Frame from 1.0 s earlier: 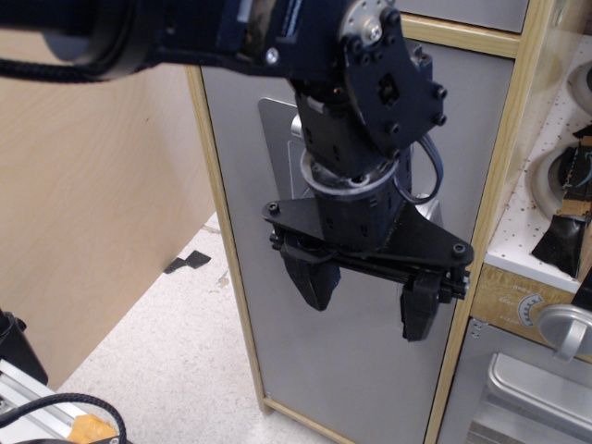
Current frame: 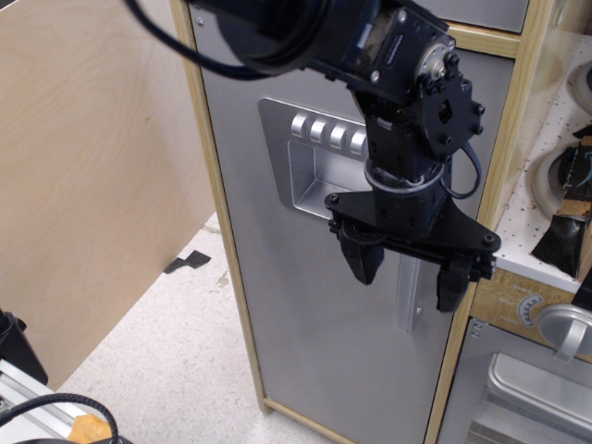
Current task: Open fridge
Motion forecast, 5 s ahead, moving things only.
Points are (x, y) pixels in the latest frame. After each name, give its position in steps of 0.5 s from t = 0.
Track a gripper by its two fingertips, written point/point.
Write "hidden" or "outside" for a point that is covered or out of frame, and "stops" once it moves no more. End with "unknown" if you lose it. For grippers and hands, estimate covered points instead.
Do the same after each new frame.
gray fridge door: (347, 233) (347, 233) (347, 233) (347, 233) (346, 235) (327, 258) (332, 254) (334, 252) (334, 252) (326, 259) (305, 269)
black robot gripper: (367, 284)/(445, 311) (370, 256)/(437, 280) (388, 246)/(451, 267) (395, 245)/(432, 258) (395, 248)/(426, 259) (364, 308)/(415, 324) (385, 381)/(471, 413) (473, 329)/(546, 376) (503, 241)/(563, 286) (469, 254)/(525, 300) (433, 280)/(494, 327)

